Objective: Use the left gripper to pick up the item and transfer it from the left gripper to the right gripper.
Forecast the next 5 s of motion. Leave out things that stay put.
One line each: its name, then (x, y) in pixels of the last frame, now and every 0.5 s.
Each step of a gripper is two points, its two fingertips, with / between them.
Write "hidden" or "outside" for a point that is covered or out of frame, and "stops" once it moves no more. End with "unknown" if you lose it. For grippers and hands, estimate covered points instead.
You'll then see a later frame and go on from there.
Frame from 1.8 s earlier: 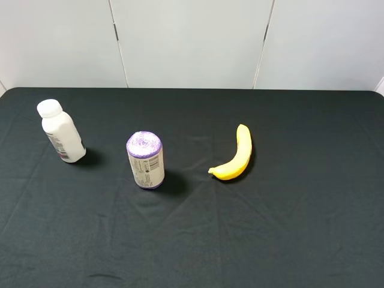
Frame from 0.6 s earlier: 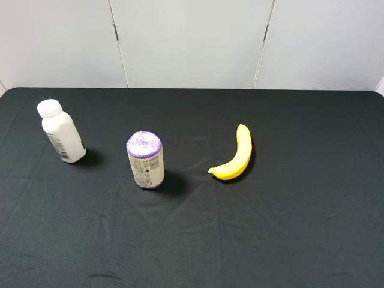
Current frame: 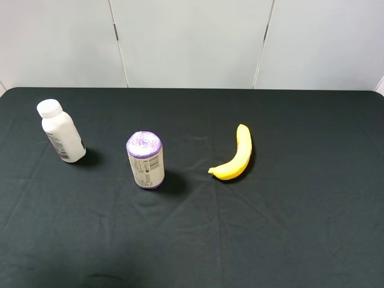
white plastic bottle: (62, 132) (62, 132) (62, 132) (62, 132) (62, 132) (62, 132) (56, 120) (53, 94) (85, 79) (136, 70) (177, 70)
left gripper: outside (16, 94)/(0, 91) (58, 115)/(4, 110) (63, 122)/(22, 117) (67, 129)/(40, 124) (70, 133)/(50, 127) (64, 120)/(44, 115) (62, 91)/(39, 87) (92, 70)/(68, 74) (141, 55)/(117, 67) (177, 52)/(157, 72)

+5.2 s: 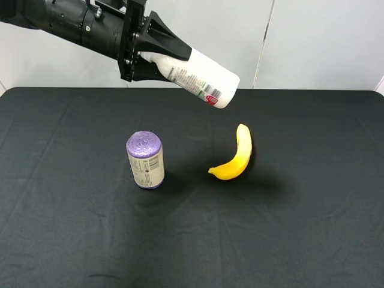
left gripper: (190, 55)/(173, 79) (190, 54)/(173, 78) (189, 58)/(171, 81) (188, 59)/(171, 81) (188, 59)/(171, 81) (188, 59)/(171, 81) (188, 59)/(171, 81) (189, 56)/(171, 81) (194, 41)/(172, 83) (185, 36)/(166, 81) (141, 18)/(128, 60)
right gripper: outside (360, 130)/(382, 133) (292, 94)/(322, 87) (233, 92)/(265, 81) (194, 102)/(225, 87) (182, 111)/(215, 93) (181, 110)/(213, 94) (186, 100)/(209, 91) stops

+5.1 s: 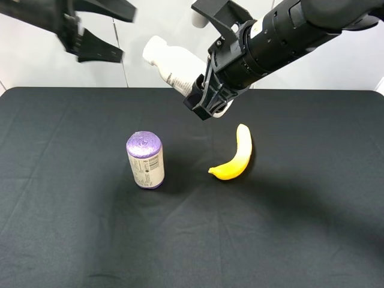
white plastic bottle: (188, 76) (189, 77) (190, 78) (191, 81) (193, 83) (195, 85) (200, 87) (219, 88) (283, 88) (316, 111) (305, 135)
left gripper: (134, 15)/(122, 56) (57, 3)/(34, 22) outside outside outside outside outside outside outside outside outside
right gripper: (187, 102)/(209, 92) (187, 104)/(210, 93) (187, 105)/(210, 94) (188, 107)/(212, 96) (188, 109)/(213, 97) (189, 110)/(215, 98) (193, 111)/(220, 98) (210, 110)/(238, 98) (270, 106)/(298, 96) (301, 125)/(330, 116) (293, 145)/(322, 137)

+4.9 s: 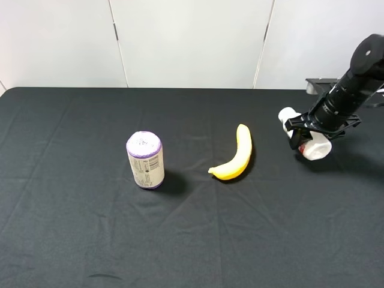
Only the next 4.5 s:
white plastic bottle: (305, 134) (303, 137) (301, 140) (299, 142) stops
right gripper: (293, 146)/(322, 137) (292, 141)/(325, 135) (292, 136)/(328, 133) (291, 131)/(330, 130) (330, 120)/(366, 121) (368, 150)/(383, 154) outside outside outside outside

